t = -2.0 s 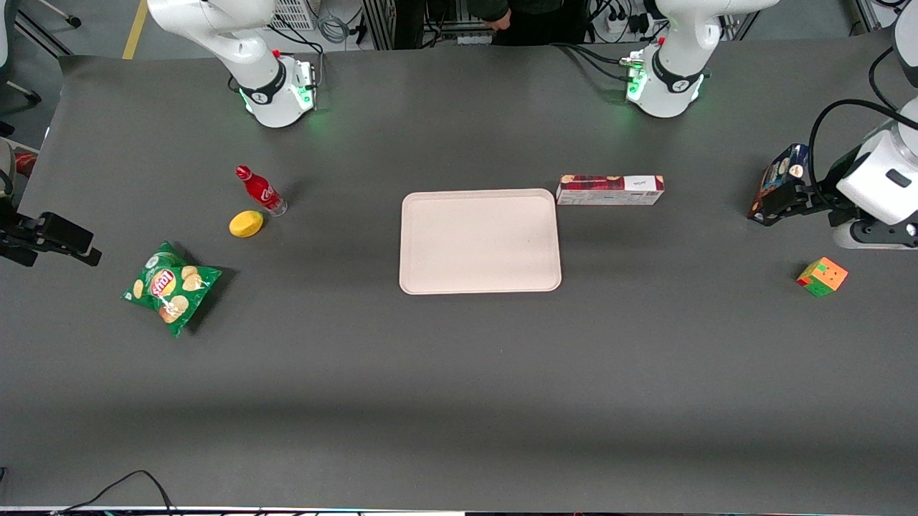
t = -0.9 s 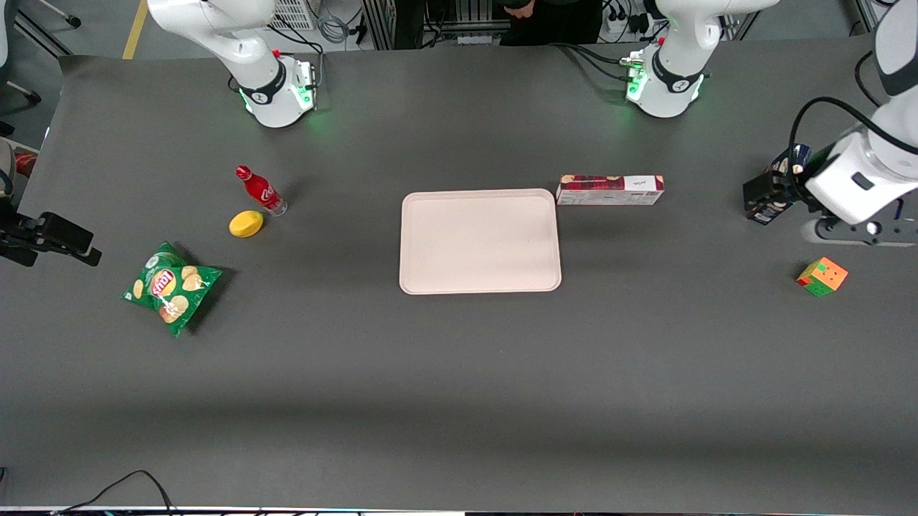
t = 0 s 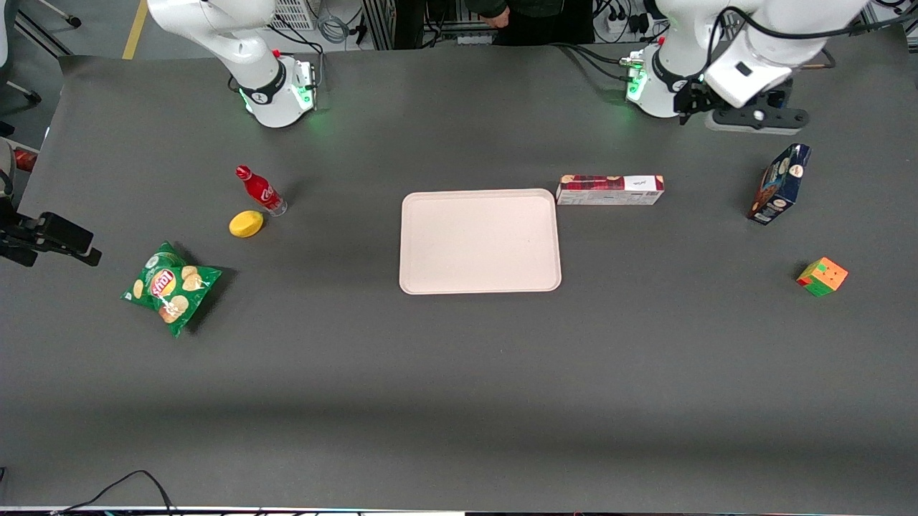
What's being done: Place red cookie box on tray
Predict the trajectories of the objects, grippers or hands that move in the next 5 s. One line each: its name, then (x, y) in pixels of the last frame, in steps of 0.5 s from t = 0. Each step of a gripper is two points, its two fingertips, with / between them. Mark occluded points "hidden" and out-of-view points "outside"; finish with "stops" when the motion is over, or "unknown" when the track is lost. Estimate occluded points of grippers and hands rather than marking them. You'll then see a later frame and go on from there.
gripper: (683, 121)/(735, 124) (667, 117)/(704, 149) (670, 136)/(689, 173) (634, 137)/(647, 172) (610, 145)/(618, 177) (614, 161)/(621, 192) (613, 159)/(620, 191) (603, 167)/(609, 199) (604, 165)/(610, 196) (603, 167)/(609, 197) (606, 182)/(608, 192)

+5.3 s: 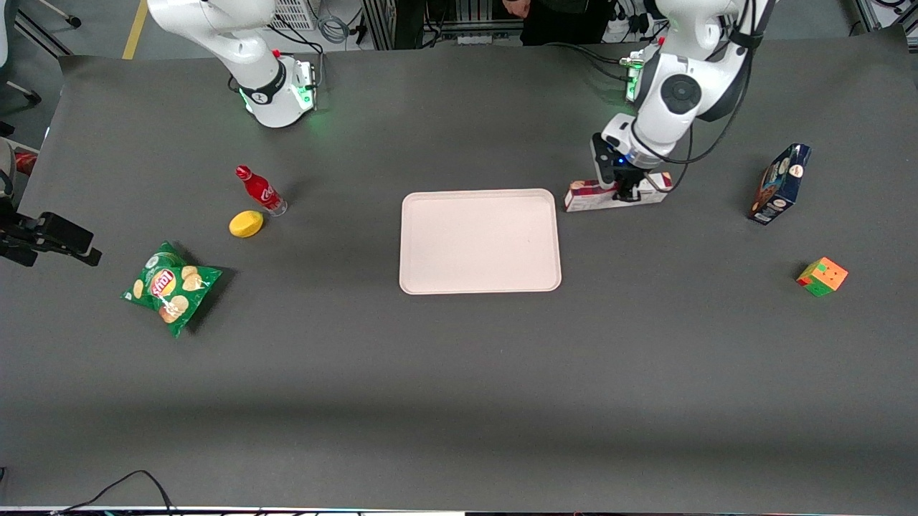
red cookie box: (618, 192) (660, 207) (711, 205) (680, 196) (600, 184) (550, 188) (538, 215) (534, 225) stops
gripper: (614, 190)/(616, 197) (658, 210)/(660, 218) (711, 201)/(713, 211) (691, 194)/(698, 203) (591, 169)/(602, 173) (545, 183)/(555, 184) (536, 217)/(545, 216) (525, 228)/(533, 228) (525, 228)/(533, 227) (524, 233)/(547, 231) (518, 241)/(555, 237)

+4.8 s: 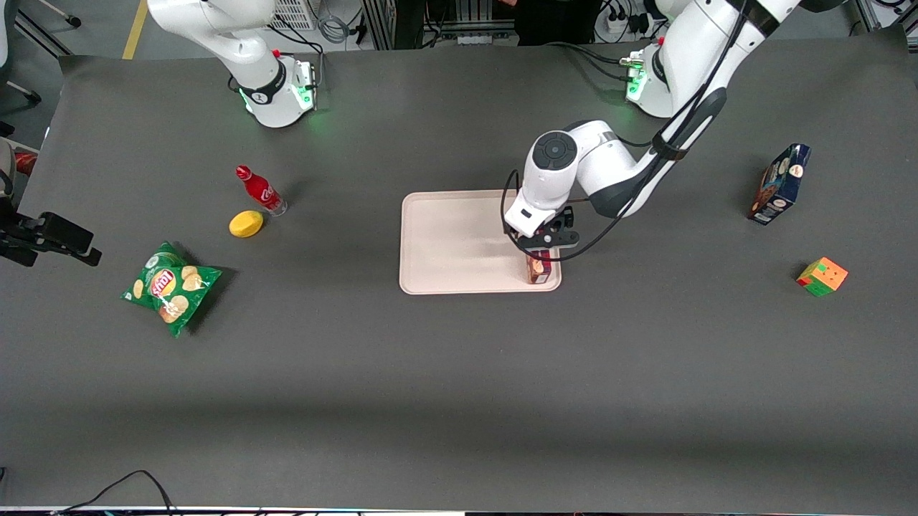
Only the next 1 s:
gripper: (517, 234)/(554, 231) (538, 248)/(580, 243) (623, 217)/(679, 225)

